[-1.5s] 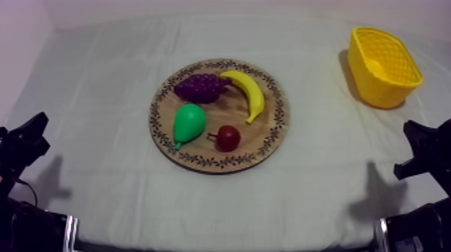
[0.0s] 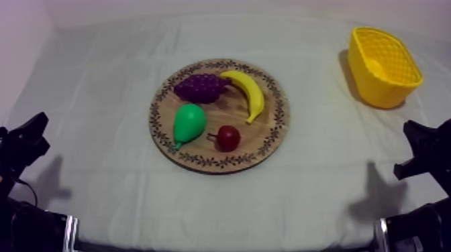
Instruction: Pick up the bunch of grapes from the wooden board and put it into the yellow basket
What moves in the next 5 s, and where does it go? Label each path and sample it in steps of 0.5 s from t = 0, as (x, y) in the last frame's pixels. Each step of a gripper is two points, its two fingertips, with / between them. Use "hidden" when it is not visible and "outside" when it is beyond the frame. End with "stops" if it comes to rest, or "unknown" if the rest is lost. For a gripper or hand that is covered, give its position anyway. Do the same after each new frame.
robot's right gripper: (411, 131)/(411, 130) (411, 131)/(411, 130) (411, 131)/(411, 130) (411, 131)/(411, 130) (411, 131)/(411, 130) (411, 131)/(411, 130) (411, 131)/(411, 130) (411, 131)/(411, 130) (410, 131)/(411, 130) (417, 117)/(418, 117) (421, 63)/(422, 62)

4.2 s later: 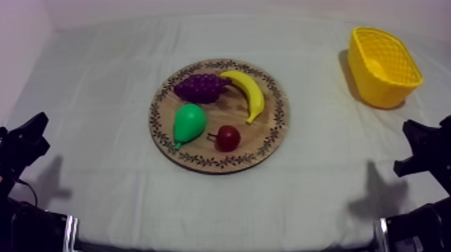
purple grape bunch: (202, 88) (202, 88) (202, 88) (202, 88) (202, 88) (202, 88) (202, 88) (202, 88) (202, 88) (202, 88) (204, 78)
robot's right gripper: (410, 130)/(411, 130) (423, 101)/(423, 101) (409, 32)/(410, 32) outside outside (226, 14)/(230, 7) (211, 43)/(227, 12) (209, 57)/(225, 20) (210, 84)/(220, 51) (208, 98)/(217, 67) (209, 100)/(215, 76)

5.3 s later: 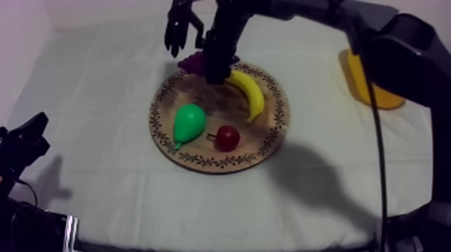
purple grape bunch: (207, 63) (244, 5) hidden (383, 2) (398, 19) (396, 47) (383, 73) (381, 73) stops
robot's right gripper: (215, 79)/(223, 55) (246, 23)/outside outside outside (390, 23)/(417, 23) (385, 51)/(410, 49) (375, 52)/(407, 49) (392, 34)/(423, 32) (411, 37)/(436, 37) (408, 74)/(428, 69) (399, 123)/(410, 117)

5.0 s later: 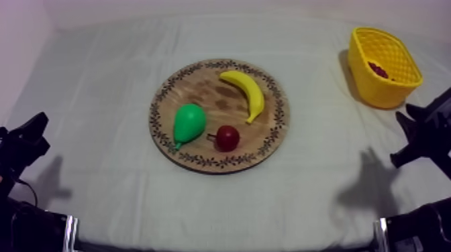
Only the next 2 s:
robot's right gripper: (399, 123)/(410, 117) (412, 130)/(412, 129) stops

